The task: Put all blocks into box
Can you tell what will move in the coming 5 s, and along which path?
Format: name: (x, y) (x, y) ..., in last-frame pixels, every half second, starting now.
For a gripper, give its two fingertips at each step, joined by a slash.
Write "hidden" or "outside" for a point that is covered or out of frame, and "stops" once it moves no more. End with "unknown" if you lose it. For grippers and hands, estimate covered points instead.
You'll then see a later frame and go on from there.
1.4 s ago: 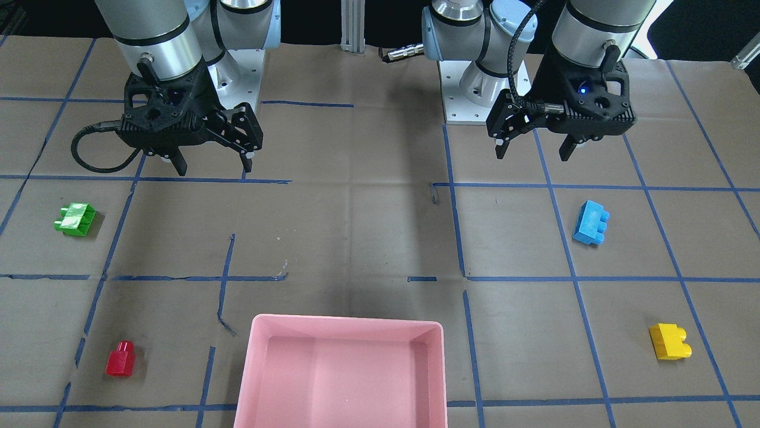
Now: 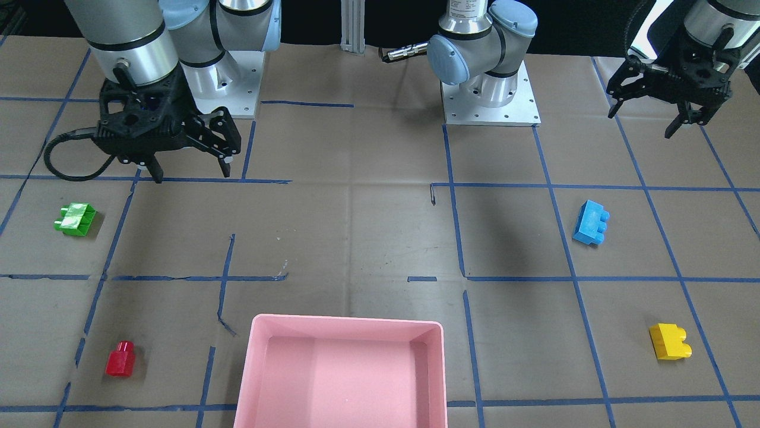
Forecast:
robot's left gripper: (661, 136)/(609, 119) (672, 143)/(626, 120) (658, 172)/(616, 151) (636, 199)/(595, 184) (625, 221)/(586, 207) (613, 228)/(575, 214) (607, 230)/(571, 214) (606, 232)/(570, 215) (606, 233)/(571, 216) (602, 233)/(575, 220) (600, 233)/(577, 221)
robot's right gripper: (225, 175)/(163, 180) (135, 185)/(72, 191) (99, 191)/(45, 193) (89, 199)/(41, 203) (72, 213)/(27, 214) (80, 221)/(39, 221) (85, 221)/(46, 220) (90, 219)/(51, 219) (92, 219)/(56, 218) (91, 219)/(60, 218) (78, 215)/(51, 215)

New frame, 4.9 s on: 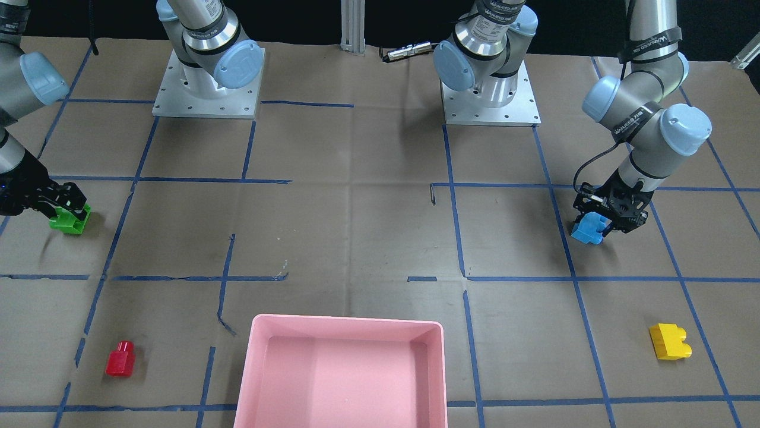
green block: (71, 219) (27, 211) (78, 229) (133, 249) (206, 281) (271, 317) (303, 341) (334, 365) (346, 374) stops
blue block: (590, 226) (618, 233) (649, 243) (680, 253) (675, 269) (628, 288) (572, 303) (516, 318) (471, 346) (433, 383) (399, 414)
robot's left gripper: (600, 233)/(577, 221) (625, 239)/(599, 227) (688, 241)/(657, 226) (718, 250)/(684, 234) (694, 280)/(658, 269) (642, 305)/(607, 302) (589, 314)/(554, 317) (547, 315)/(513, 320) (475, 345)/(441, 355) (444, 406)/(407, 417) (441, 413)/outside
robot's right gripper: (81, 217)/(55, 216) (44, 210)/(14, 210) (39, 221)/outside (133, 243)/(96, 260) (233, 265)/(200, 289) (309, 319)/(278, 344) (331, 323)/(291, 356) (294, 316)/(244, 352) (194, 286)/(132, 313) (133, 297)/(65, 314) (133, 310)/(75, 322)

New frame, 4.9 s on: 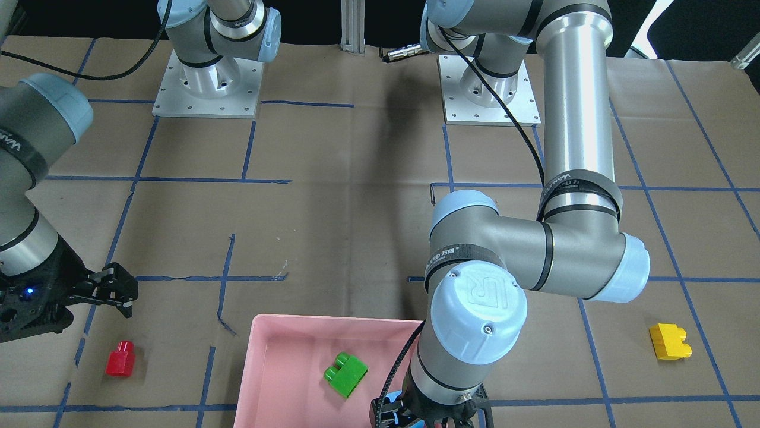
red block: (121, 359) (121, 359) (121, 359) (121, 359) (121, 359) (118, 358) (114, 357) (126, 352) (171, 338) (216, 324) (273, 342)
yellow block: (670, 341) (670, 341) (670, 341) (670, 341) (670, 341) (670, 341) (670, 341) (670, 341) (671, 342) (672, 342) (687, 344)
robot's left gripper: (440, 415)/outside (491, 406)/(432, 417) (635, 378)/(573, 379) (758, 353)/(697, 341) outside/(721, 311) (746, 325)/(700, 320) (711, 331)/(670, 331) (687, 333)/(648, 334) (683, 337)/(646, 337) (679, 340)/(653, 340) (688, 340)/(661, 340)
robot's right gripper: (131, 312)/(70, 325) (135, 313)/(82, 321) (131, 334)/(79, 342) (139, 346)/(90, 350) (144, 359)/(96, 363) (141, 363)/(102, 366) (129, 364)/(110, 366) (118, 344)/(98, 346) (137, 299)/(116, 302) (226, 317)/(207, 319) (321, 355)/(302, 356)

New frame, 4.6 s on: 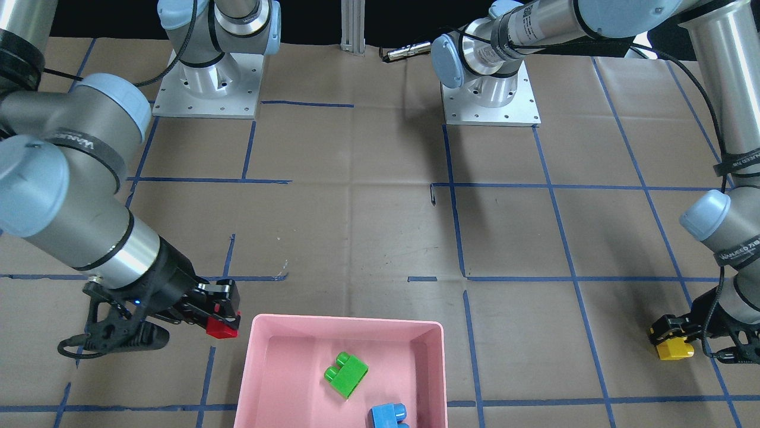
red block: (222, 322) (280, 345) (309, 356) (281, 344) stops
yellow block: (672, 342) (690, 344) (711, 348) (694, 367) (627, 384) (550, 391) (473, 398) (421, 402) (420, 398) stops
robot's left gripper: (679, 340)/(654, 340) (691, 341)/(664, 341) (722, 343)/(691, 341) (724, 363)/(687, 358) (606, 375)/(568, 378) (468, 394)/(432, 404) (420, 399)/(384, 409) (438, 393)/(382, 405) (505, 334)/(443, 336) (549, 218)/(490, 210) (553, 171)/(496, 162)
robot's right gripper: (240, 324)/(221, 326) (326, 356)/(307, 357) (343, 355)/(303, 356) (317, 309)/(265, 315) (254, 237)/(195, 244) (246, 159)/(188, 165) (227, 154)/(166, 157) (224, 156)/(163, 156) (225, 160)/(165, 158) stops

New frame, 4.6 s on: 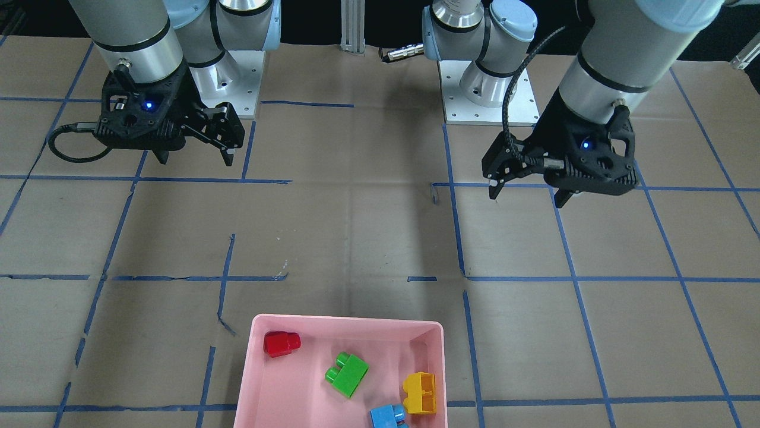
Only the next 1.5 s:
robot's left gripper: (551, 208)/(492, 200) (553, 169)/(496, 160) (557, 163)/(499, 155) (562, 164)/(504, 158)

